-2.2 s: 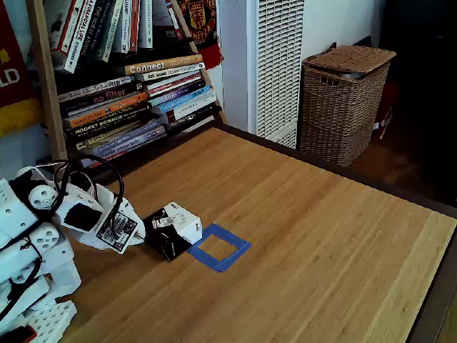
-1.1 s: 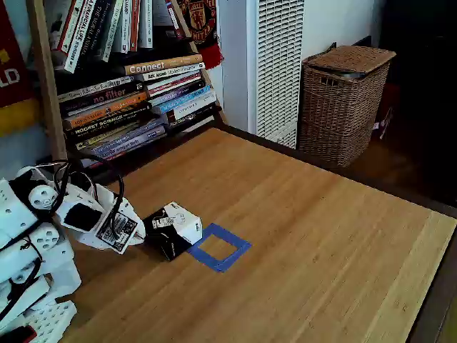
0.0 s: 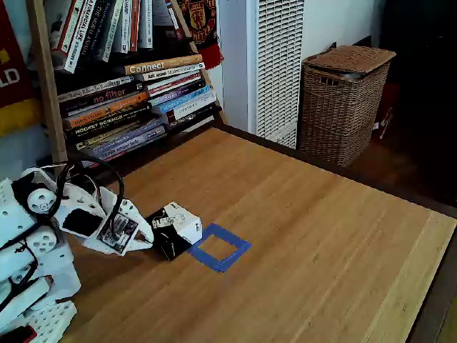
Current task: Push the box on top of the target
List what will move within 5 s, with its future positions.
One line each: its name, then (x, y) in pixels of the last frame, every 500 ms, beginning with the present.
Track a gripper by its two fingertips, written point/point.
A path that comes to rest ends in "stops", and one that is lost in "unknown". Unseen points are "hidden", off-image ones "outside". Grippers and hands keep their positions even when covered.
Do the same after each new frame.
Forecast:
black and white box: (172, 230) (172, 230) (172, 230) (172, 230) (172, 230) (172, 230) (173, 230) (175, 229) (179, 228) (186, 226) (190, 222)
gripper: (160, 240)/(160, 240) (162, 238)/(162, 238) (168, 219)/(168, 219) (161, 224)/(161, 224) (142, 237)/(142, 237) (137, 243)/(137, 243) (144, 243)/(144, 243) (151, 235)/(151, 235) (156, 235)/(156, 235) (166, 234)/(166, 234) (181, 237)/(181, 237)

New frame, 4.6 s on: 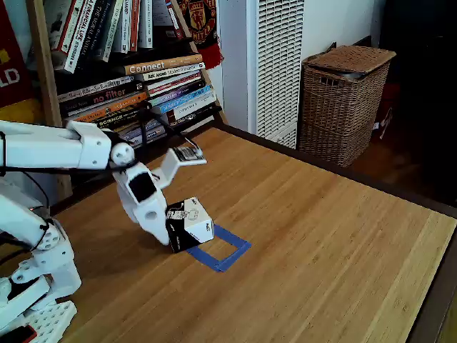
black and white box: (187, 225) (191, 222) (193, 219) (193, 219) (193, 219) (193, 219) (194, 219) (195, 219) (199, 221) (204, 224) (209, 226)
gripper: (167, 237)/(167, 237) (184, 237)/(184, 237) (166, 229)/(166, 229) (155, 210)/(155, 210) (161, 199)/(161, 199) (177, 201)/(177, 201) (189, 194)/(189, 194) (195, 201)/(195, 201) (193, 207)/(193, 207) (200, 213)/(200, 213) (209, 210)/(209, 210)

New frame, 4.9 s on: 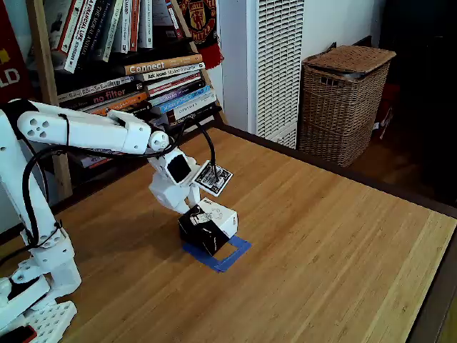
black and white box: (208, 226) (214, 228) (217, 230) (219, 231) (220, 233) stops
gripper: (206, 209)/(206, 209) (214, 213)/(214, 213) (221, 209)/(221, 209) (222, 210)/(222, 210) (223, 212)/(223, 212) (224, 213)/(224, 213) (225, 213)/(225, 213) (223, 215)/(223, 215) (216, 205)/(216, 205) (210, 192)/(210, 192) (184, 190)/(184, 190)

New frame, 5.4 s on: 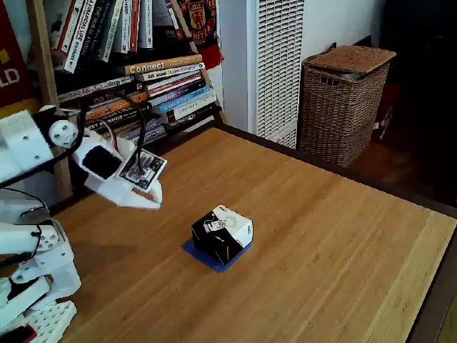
gripper: (170, 198)/(170, 198) (161, 202)/(161, 202) (154, 213)/(154, 213) (151, 228)/(151, 228) (150, 238)/(150, 238) (154, 240)/(154, 240) (157, 240)/(157, 240) (154, 239)/(154, 239) (150, 236)/(150, 236) stops

